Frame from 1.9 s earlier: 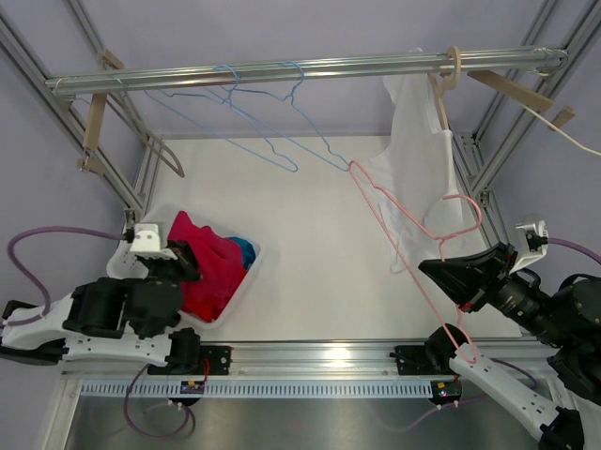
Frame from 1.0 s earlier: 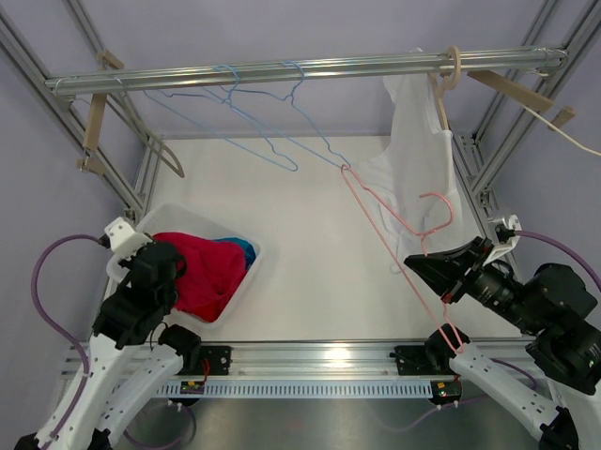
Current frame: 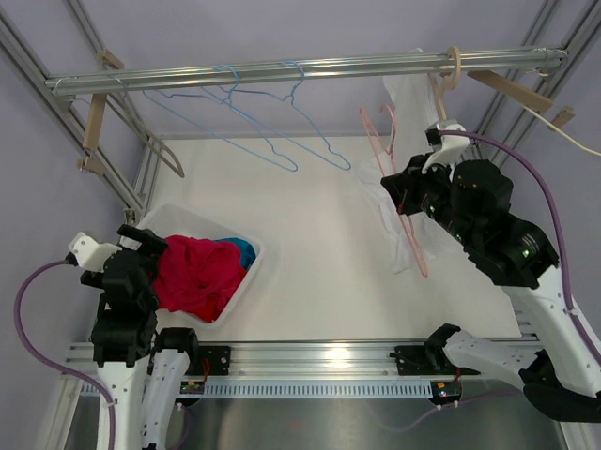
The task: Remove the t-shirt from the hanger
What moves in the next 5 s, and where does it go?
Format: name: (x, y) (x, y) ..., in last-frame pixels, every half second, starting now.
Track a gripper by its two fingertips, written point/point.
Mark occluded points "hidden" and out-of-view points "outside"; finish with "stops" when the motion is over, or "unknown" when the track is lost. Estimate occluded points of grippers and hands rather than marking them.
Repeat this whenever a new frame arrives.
pink wire hanger: (393, 182) (377, 158) (361, 135) (353, 127) (351, 127) (350, 122) (349, 116) (344, 113) (357, 115) (360, 114) (353, 113)
white t-shirt: (416, 171) (416, 171) (416, 171) (416, 171) (416, 171) (416, 171) (416, 171) (415, 169) (418, 161) stops
robot's left gripper: (124, 260)/(148, 230) (130, 248)/(162, 228) (189, 226)/(218, 234) (223, 227)/(247, 236) (279, 250)/(304, 272) (276, 244)/(303, 266) (272, 252)/(294, 278) (276, 263)/(293, 295) (279, 269)/(293, 303) stops
robot's right gripper: (385, 179)/(385, 179) (350, 138)/(350, 138) (352, 122)/(352, 122) (349, 125)/(349, 125) (353, 128)/(353, 128) (355, 133)/(367, 132) (437, 120)/(450, 121) (430, 104)/(444, 104) (432, 105)/(447, 105) (442, 106)/(459, 106) (438, 109)/(457, 109)

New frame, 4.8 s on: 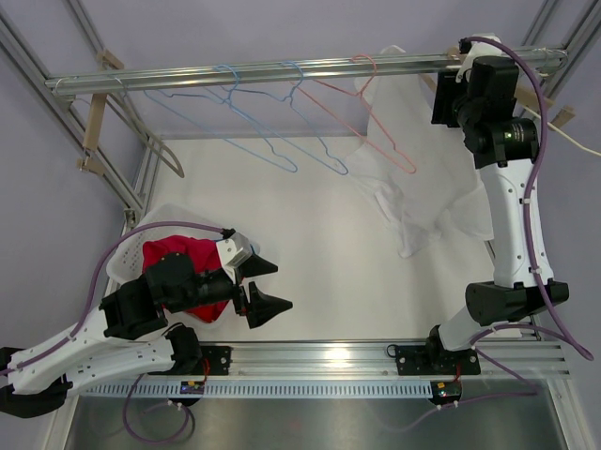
pink wire hanger: (361, 113) (343, 113) (352, 113) (349, 116) (349, 115) (348, 115) (351, 117) (352, 116) (353, 116) (356, 118) (356, 120)
white t-shirt: (420, 158) (410, 157) (405, 153) (399, 156) (407, 174) (422, 197) (468, 186) (470, 183) (447, 185) (429, 180) (454, 189)
beige wooden hanger: (444, 111) (439, 112) (426, 112) (421, 124) (439, 149) (469, 176) (511, 187) (510, 190) (492, 188) (466, 154) (488, 169)
robot's left gripper: (279, 269)/(293, 303) (278, 270)/(292, 304) (279, 271)/(293, 305) (280, 271)/(295, 304) (294, 277)/(307, 309) (372, 305)/(386, 348) (440, 302)/(465, 345) (435, 302)/(458, 334) (432, 312)/(432, 312) (403, 361)/(403, 361) (384, 355)/(384, 355)
robot's right gripper: (439, 106)/(463, 106) (436, 109)/(437, 109) (423, 106)/(423, 106) (429, 113)/(429, 113) (423, 158)/(423, 158) (458, 187)/(458, 187) (504, 201)/(504, 201) (509, 211)/(509, 211) (482, 205)/(482, 205) (457, 159)/(457, 159) (477, 193)/(477, 193)

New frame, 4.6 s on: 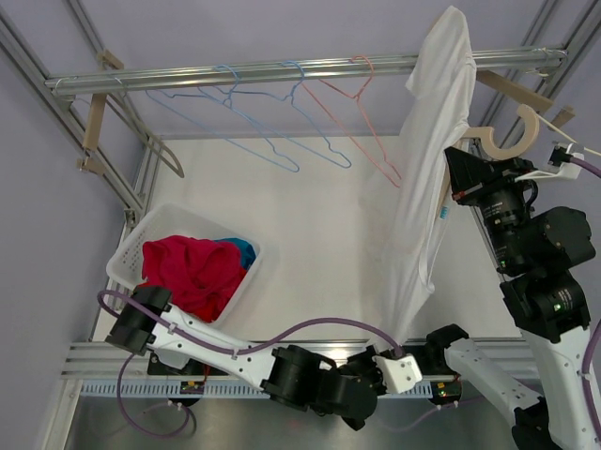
white t-shirt: (424, 179) (465, 193) (506, 206) (505, 219) (473, 281) (447, 319) (433, 321) (430, 323) (409, 305) (353, 279) (266, 238)
beige wooden hanger: (458, 144) (500, 178) (541, 211) (553, 230) (526, 308) (492, 343) (462, 323) (463, 315) (447, 298) (427, 307) (421, 319)
robot's left gripper: (392, 361)/(392, 361) (384, 350)/(384, 350) (365, 337)/(365, 337) (378, 355)/(378, 355) (383, 284)/(383, 284) (399, 269)/(418, 311) (414, 326)/(418, 365) (407, 349)/(405, 387) (413, 351)/(414, 355) (363, 295)/(363, 295) (249, 220)/(249, 220)
robot's right gripper: (454, 148)/(454, 148) (511, 222)/(511, 222) (549, 239)/(549, 239) (537, 223)/(537, 223) (586, 373)/(586, 373) (528, 372)/(528, 372) (503, 340)/(503, 340) (505, 330)/(505, 330) (474, 313)/(474, 313) (449, 307)/(449, 307) (447, 334)/(447, 334)

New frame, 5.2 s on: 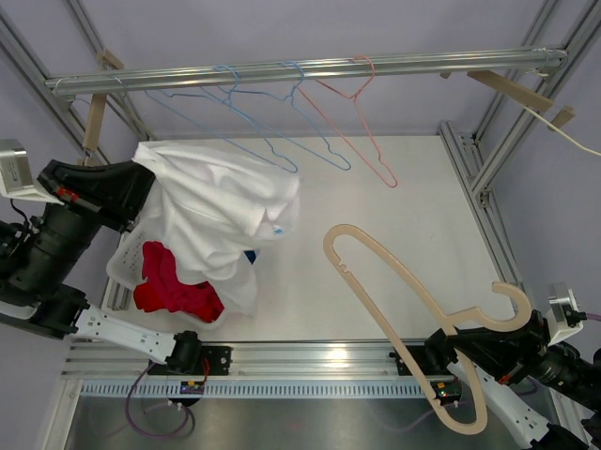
white t-shirt: (214, 214) (181, 248) (199, 270) (203, 267) (192, 272) (192, 271) (191, 270) (192, 272) stops
beige wooden hanger: (424, 323) (413, 314) (395, 291) (374, 271) (389, 256) (421, 233) (443, 216) (452, 209) (448, 200) (445, 189) (418, 160)
robot's left gripper: (159, 159)/(159, 159) (154, 194)/(154, 194) (200, 239)/(200, 239) (212, 255)/(212, 255) (176, 267)/(179, 265) (154, 261)/(183, 242) (149, 235)/(182, 223) (153, 246)/(188, 237) (163, 249)/(176, 239) (185, 241)/(209, 234) (200, 234)/(238, 235)
robot's right gripper: (448, 332)/(448, 332) (435, 319)/(435, 319) (411, 293)/(411, 293) (390, 270)/(390, 270) (393, 265)/(393, 265) (429, 255)/(429, 255) (443, 218)/(443, 218) (463, 207)/(463, 207) (449, 200)/(449, 200) (448, 190)/(448, 190) (420, 153)/(420, 153)

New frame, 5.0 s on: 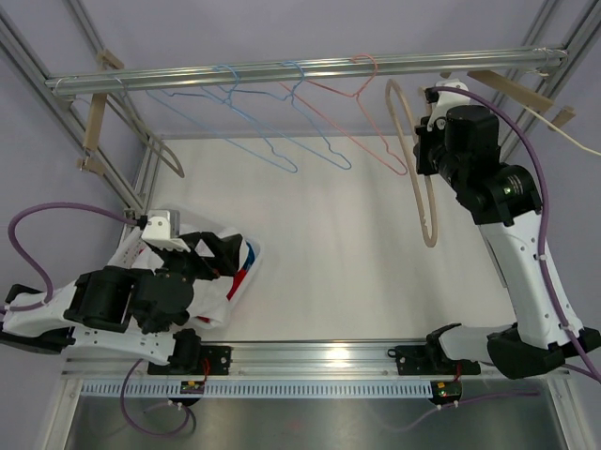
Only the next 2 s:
beige wooden hanger: (416, 157) (410, 122) (411, 119) (411, 120) (408, 110)
robot's left gripper: (201, 234)/(240, 235) (205, 235)/(246, 239) (231, 241)/(271, 253) (275, 249)/(311, 272) (275, 246)/(311, 269)
robot's right gripper: (419, 149)/(419, 149) (413, 112)/(413, 112) (412, 106)/(412, 106) (409, 122)/(418, 121) (418, 149)/(452, 152)

